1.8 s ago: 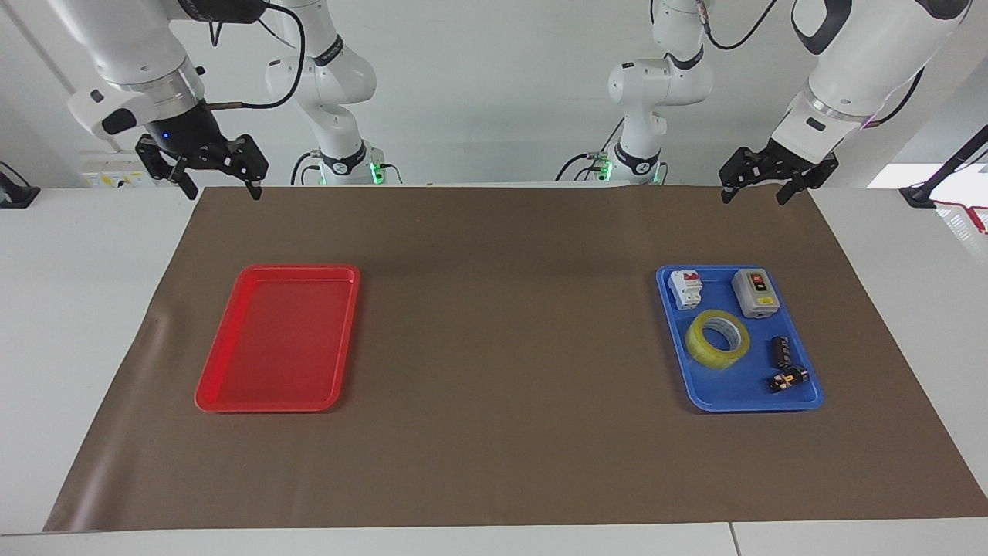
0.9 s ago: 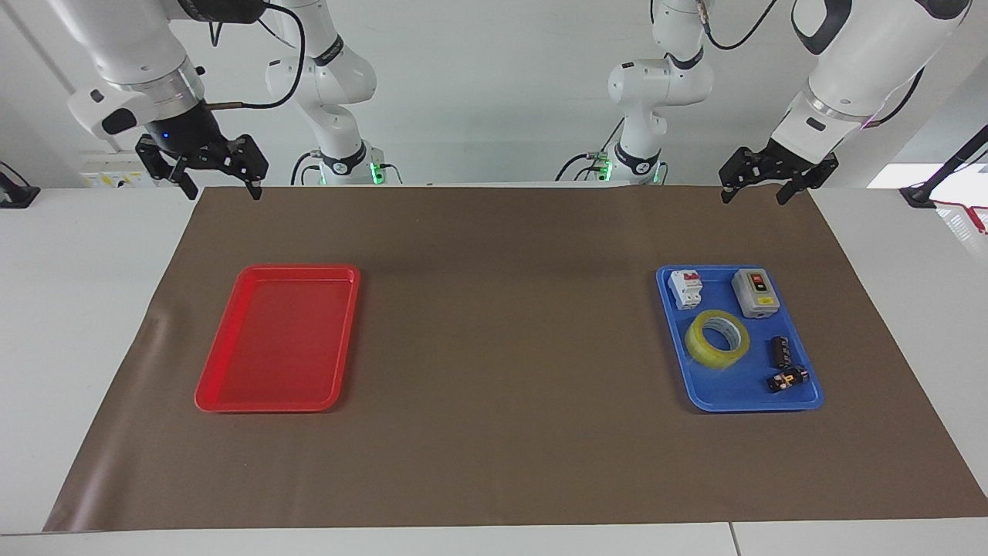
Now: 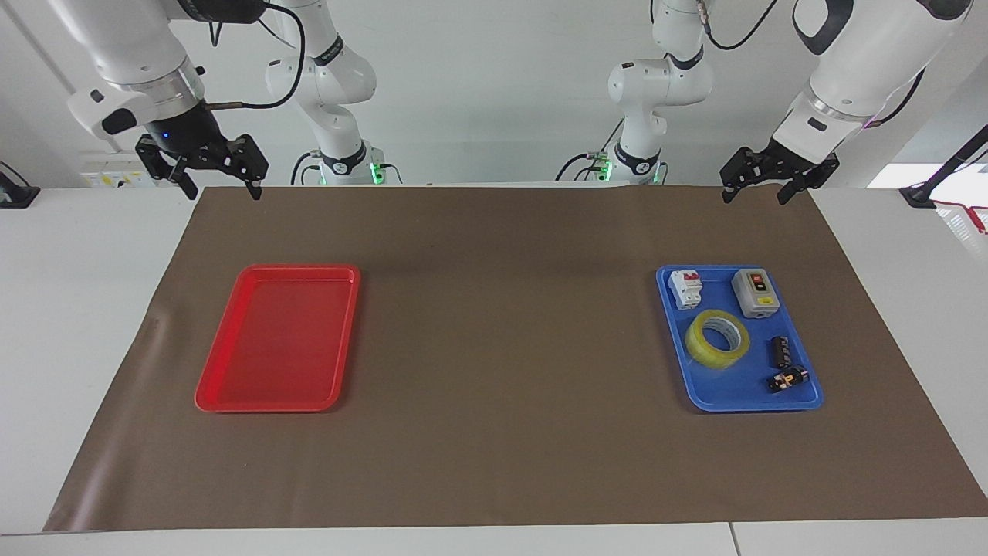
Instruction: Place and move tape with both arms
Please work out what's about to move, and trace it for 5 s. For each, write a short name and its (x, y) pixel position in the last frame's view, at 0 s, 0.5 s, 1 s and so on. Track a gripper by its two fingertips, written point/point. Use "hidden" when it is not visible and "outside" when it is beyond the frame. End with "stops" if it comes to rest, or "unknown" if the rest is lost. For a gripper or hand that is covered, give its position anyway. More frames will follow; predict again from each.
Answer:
yellow tape roll: (718, 338) (718, 338) (718, 338) (718, 338) (718, 338) (691, 328) (554, 326) (500, 332) stops
robot's left gripper: (731, 197)/(783, 197) (776, 236)/(824, 230) (746, 324)/(788, 316) (733, 335)/(770, 328) (731, 336)/(750, 333) (720, 324)/(730, 321) (551, 310)/(561, 308) (513, 330)/(521, 327) (572, 321)/(608, 306) (733, 219)/(781, 210) (732, 201)/(781, 197)
robot's right gripper: (195, 194)/(255, 195) (195, 194)/(255, 195) (195, 194)/(255, 195) (195, 194)/(255, 195) (195, 194)/(255, 195) (195, 194)/(255, 195) (195, 194)/(255, 195) (195, 194)/(255, 195) (197, 195)/(256, 195) (221, 213)/(280, 210) (358, 274)/(411, 268)

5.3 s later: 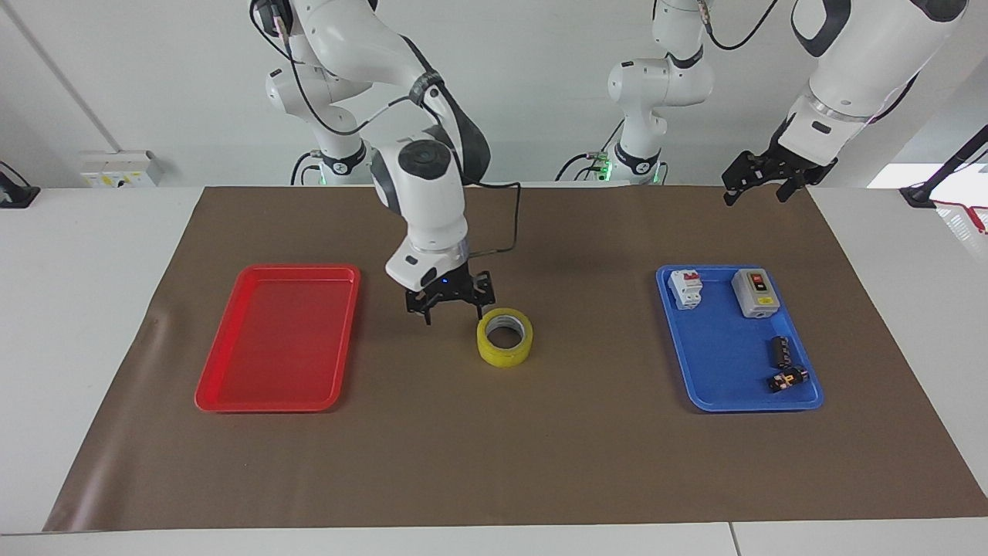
yellow tape roll: (505, 337) (505, 337) (503, 338) (495, 339) (406, 326) (318, 319) (286, 327) (289, 335) stops
robot's right gripper: (428, 321)/(475, 316) (458, 350)/(501, 346) (466, 354)/(495, 350) (473, 350)/(483, 349) (388, 340)/(400, 341) (257, 321)/(269, 320) (258, 339)/(269, 338) (262, 346)/(273, 345) (253, 344)/(283, 342) (207, 303)/(260, 304) (166, 204)/(226, 207)

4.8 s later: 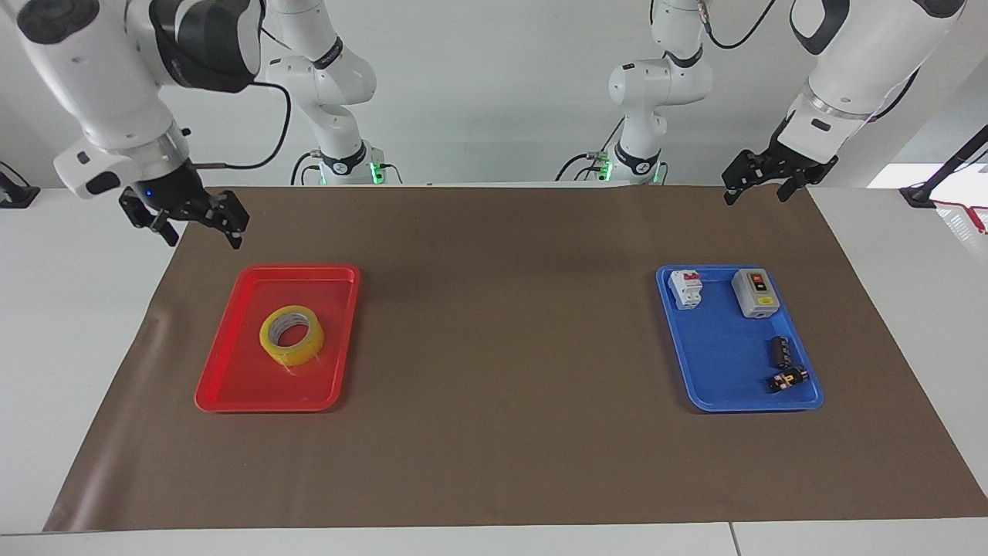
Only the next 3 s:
robot's right gripper: (175, 238)/(234, 241) (170, 190)/(231, 192) (173, 189)/(234, 191) (178, 188)/(239, 190) (193, 190)/(253, 190) stops

